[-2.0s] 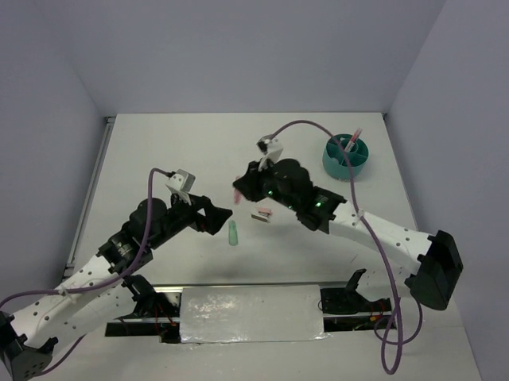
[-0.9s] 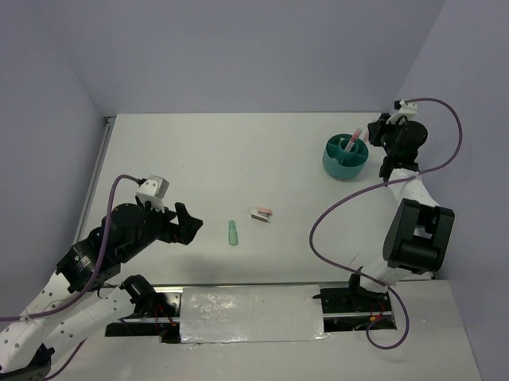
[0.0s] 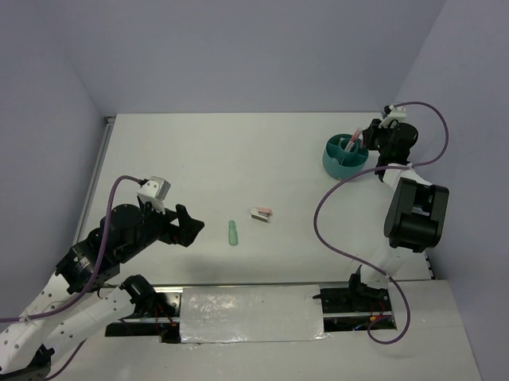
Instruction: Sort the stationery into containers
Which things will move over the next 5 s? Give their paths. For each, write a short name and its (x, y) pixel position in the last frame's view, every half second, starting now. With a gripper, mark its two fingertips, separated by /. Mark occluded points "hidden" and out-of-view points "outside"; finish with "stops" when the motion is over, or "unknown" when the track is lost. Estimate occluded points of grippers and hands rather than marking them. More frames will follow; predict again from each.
green highlighter: (233, 233) (233, 233) (233, 233) (233, 233) (233, 234) (231, 230) (232, 226) (243, 218) (305, 171) (343, 143) hidden
robot's left gripper: (179, 214)/(203, 223) (178, 214)/(203, 222) (183, 214)/(210, 215) (212, 235)/(236, 234) (233, 232)/(236, 231) (230, 222)/(236, 224) (230, 220)/(235, 224) (229, 220)/(236, 225) (195, 202)/(222, 208) (178, 218)/(204, 227) (184, 219)/(208, 231)
robot's right gripper: (364, 131)/(369, 131) (360, 132)/(371, 132) (314, 120)/(341, 121) (300, 168)/(328, 170) (296, 178)/(323, 178) (256, 192)/(273, 190) (229, 217)/(240, 214) (229, 217)/(231, 216) (297, 156)/(300, 155) (367, 129)/(370, 129) (370, 128)/(373, 128)

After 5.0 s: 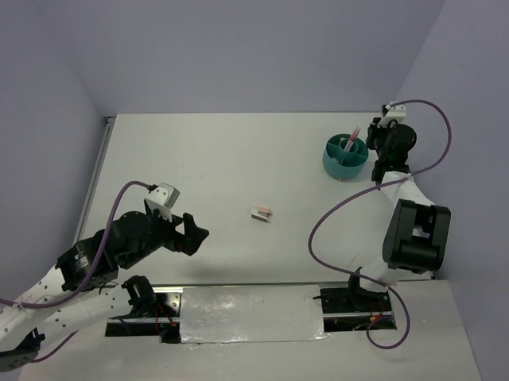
robot's left gripper: (183, 219)/(208, 231) (184, 220)/(209, 232) (183, 220)/(207, 232) (175, 216)/(201, 224) (151, 209)/(180, 205) (171, 211)/(198, 205) (223, 211)/(246, 197) (240, 217)/(259, 202) (251, 217)/(258, 212) (246, 217)/(254, 211) (260, 200)/(268, 195)
robot's right gripper: (370, 128)/(373, 128) (365, 128)/(368, 128) (357, 131)/(373, 131) (331, 117)/(357, 115) (258, 196)/(276, 180) (260, 208)/(277, 190) (283, 186)/(310, 175) (283, 202)/(308, 191) (283, 205)/(307, 194) (275, 218)/(296, 207) (269, 209)/(282, 203)

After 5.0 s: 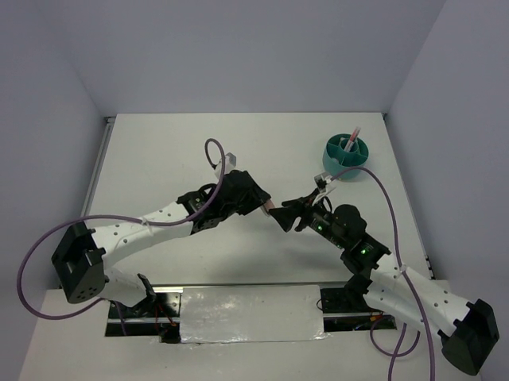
pink and white mini stapler: (266, 206) (271, 204) (272, 205) (272, 206) (277, 205) (284, 203) hidden hidden hidden (349, 159) (351, 162)
robot's left gripper: (260, 200)/(268, 195) (264, 198)/(272, 193) (265, 199)/(274, 195) (265, 199)/(274, 194) (256, 197)/(278, 186) (213, 163)/(238, 152) (173, 200)/(203, 199) (171, 209)/(199, 212) stops
robot's right gripper: (269, 209)/(282, 203) (268, 208)/(277, 204) (271, 206)/(277, 203) (271, 207)/(276, 204) (272, 208)/(276, 206) (320, 186)/(325, 189) (366, 170)/(369, 176) (358, 156)/(361, 162) (354, 152)/(357, 157) (361, 155)/(364, 160) (357, 155)/(360, 160)

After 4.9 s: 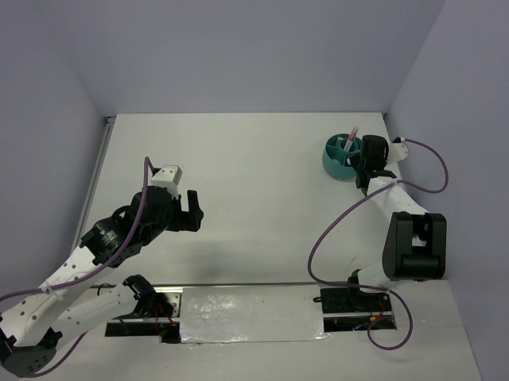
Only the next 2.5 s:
robot's left gripper: (173, 209)/(202, 213) (174, 209)/(202, 213) (175, 209)/(203, 213) (143, 204)/(174, 198) (107, 204)/(139, 192) (99, 213)/(130, 200)
robot's right gripper: (357, 156)/(360, 161) (357, 157)/(360, 162) (353, 146)/(363, 161) (352, 136)/(375, 149) (343, 192)/(372, 190) (358, 207)/(390, 205)

